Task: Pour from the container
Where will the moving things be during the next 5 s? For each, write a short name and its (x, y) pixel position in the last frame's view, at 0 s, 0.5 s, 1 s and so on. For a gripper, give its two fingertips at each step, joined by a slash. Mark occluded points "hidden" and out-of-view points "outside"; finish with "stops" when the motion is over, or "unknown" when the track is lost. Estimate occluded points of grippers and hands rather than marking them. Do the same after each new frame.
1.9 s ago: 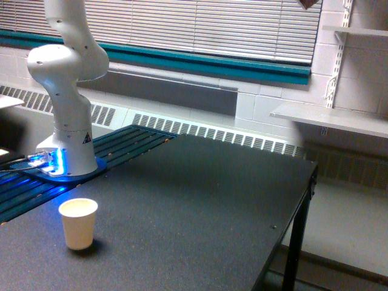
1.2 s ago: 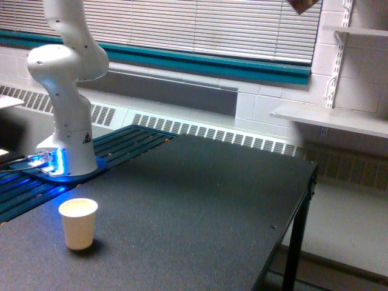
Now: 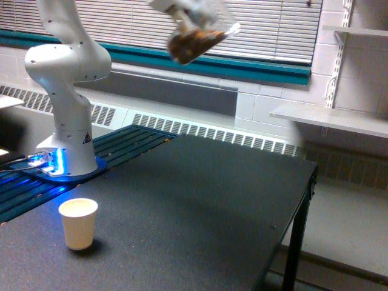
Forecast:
clear plastic cup: (202, 35) (141, 53) (101, 79) (70, 99) (58, 108) (50, 123) (50, 132) (49, 139) (48, 148) (48, 153) (49, 158)
brown almonds: (193, 45) (133, 64) (93, 89) (63, 109) (52, 116) (44, 130) (43, 138) (42, 145) (43, 151) (43, 157) (43, 161)
gripper: (198, 36)/(200, 37) (138, 55)/(141, 56) (94, 84)/(97, 85) (64, 105)/(67, 106) (51, 110)/(54, 111) (44, 126)/(47, 127) (44, 134)/(47, 134) (43, 141)/(47, 141) (42, 148)/(45, 148) (40, 154)/(43, 154) (43, 157)/(46, 158)

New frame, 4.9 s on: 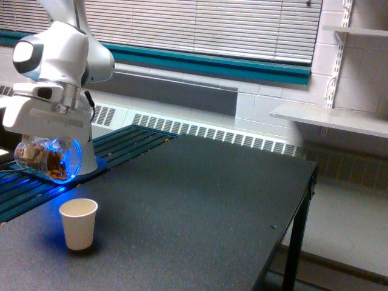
clear plastic cup: (48, 157) (49, 161) (50, 165) (52, 169) (53, 171) (50, 172) (50, 171) (50, 170) (52, 169) (52, 167) (51, 164)
brown almonds: (43, 161) (44, 165) (46, 169) (49, 175) (50, 176) (47, 177) (47, 178) (48, 178) (50, 179) (53, 181) (57, 188)
gripper: (42, 157)/(45, 157) (43, 160)/(46, 160) (44, 164)/(47, 164) (46, 168)/(49, 169) (47, 170)/(50, 171) (44, 170)/(46, 170) (44, 170)/(47, 171) (44, 169)/(47, 169) (46, 167)/(48, 168) (46, 165)/(49, 166) (44, 163)/(46, 164)

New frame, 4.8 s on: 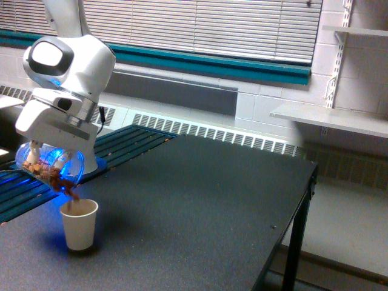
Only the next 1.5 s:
brown almonds: (55, 182) (62, 196) (69, 209) (76, 222)

